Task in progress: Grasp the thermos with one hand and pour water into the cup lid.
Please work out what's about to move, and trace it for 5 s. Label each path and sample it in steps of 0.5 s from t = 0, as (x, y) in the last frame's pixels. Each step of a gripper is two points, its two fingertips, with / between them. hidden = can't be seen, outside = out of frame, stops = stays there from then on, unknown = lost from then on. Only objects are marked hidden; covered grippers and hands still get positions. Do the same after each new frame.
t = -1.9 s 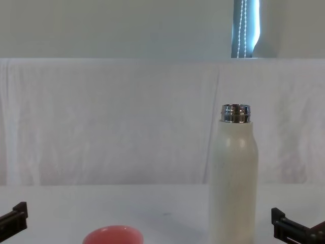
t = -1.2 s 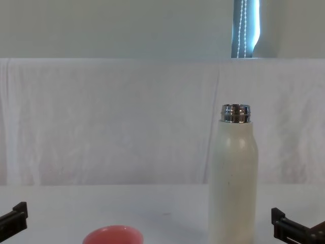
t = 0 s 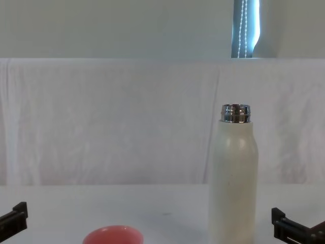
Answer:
robot's right gripper: (273, 204)/outside (256, 199)/(307, 192) (238, 196)/(286, 190) (221, 186)/(266, 181) (211, 179)/(256, 175) (213, 176)/(258, 173) (219, 177)/(263, 172) (217, 176)/(260, 172) (215, 175)/(257, 171) (209, 174)/(251, 170) (206, 175)/(247, 171)

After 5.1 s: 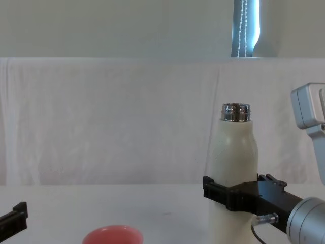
white thermos with steel neck: (233, 181) (233, 181) (234, 173) (237, 161) (237, 159) (237, 159) (236, 159) (236, 159) (237, 160) (236, 160) (228, 160)
robot's right gripper: (206, 175)/(247, 172) (207, 176)/(246, 172) (205, 164)/(245, 159) (209, 148)/(250, 144) (209, 149)/(250, 145) (208, 149)/(250, 145) (208, 149)/(250, 145) (208, 149)/(250, 145) (208, 149)/(250, 146) (207, 156)/(248, 141) (199, 161)/(236, 131)

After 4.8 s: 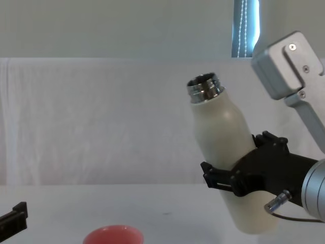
white thermos with steel neck: (233, 158) (222, 162) (216, 171) (209, 180) (206, 185) (206, 186) (205, 184) (205, 179) (206, 176) (205, 174) (206, 172)
robot's right gripper: (202, 161)/(240, 135) (191, 174)/(224, 135) (192, 191)/(217, 146) (189, 206)/(208, 158) (188, 212)/(202, 162) (191, 213)/(200, 164) (192, 210)/(199, 160) (192, 205)/(199, 154) (193, 202)/(200, 152) (192, 200)/(197, 150) (192, 199)/(197, 149)

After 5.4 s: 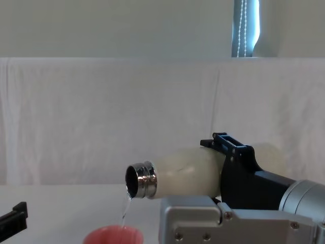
white thermos with steel neck: (206, 171) (205, 168) (206, 162) (206, 156) (208, 158) (212, 156) (220, 151) (226, 156) (231, 162) (232, 167) (228, 172)
robot's right gripper: (193, 198)/(198, 148) (192, 195)/(197, 145) (192, 188)/(202, 138) (188, 182)/(204, 132) (181, 181)/(204, 133) (183, 169)/(217, 132) (190, 152)/(229, 130) (196, 152)/(236, 141) (203, 152)/(241, 147) (206, 154)/(244, 150) (201, 163)/(238, 158)

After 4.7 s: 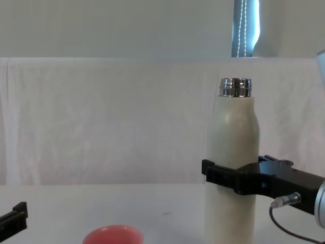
white thermos with steel neck: (232, 168) (225, 173) (218, 175) (217, 177) (218, 179) (218, 181) (218, 181) (221, 181) (225, 181) stops
robot's right gripper: (205, 158)/(243, 153) (198, 164)/(235, 159) (192, 168)/(229, 161) (192, 170)/(229, 164) (193, 175)/(229, 169) (193, 178)/(230, 172) (192, 179)/(230, 173) (197, 180)/(236, 174) (209, 180)/(248, 175) (225, 180)/(267, 175) (241, 183)/(286, 176)

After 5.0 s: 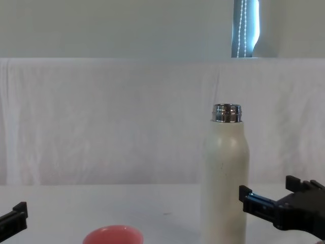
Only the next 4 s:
robot's right gripper: (241, 183)/(286, 176) (254, 192)/(303, 179) (262, 211)/(313, 200) (262, 220)/(314, 208) stops

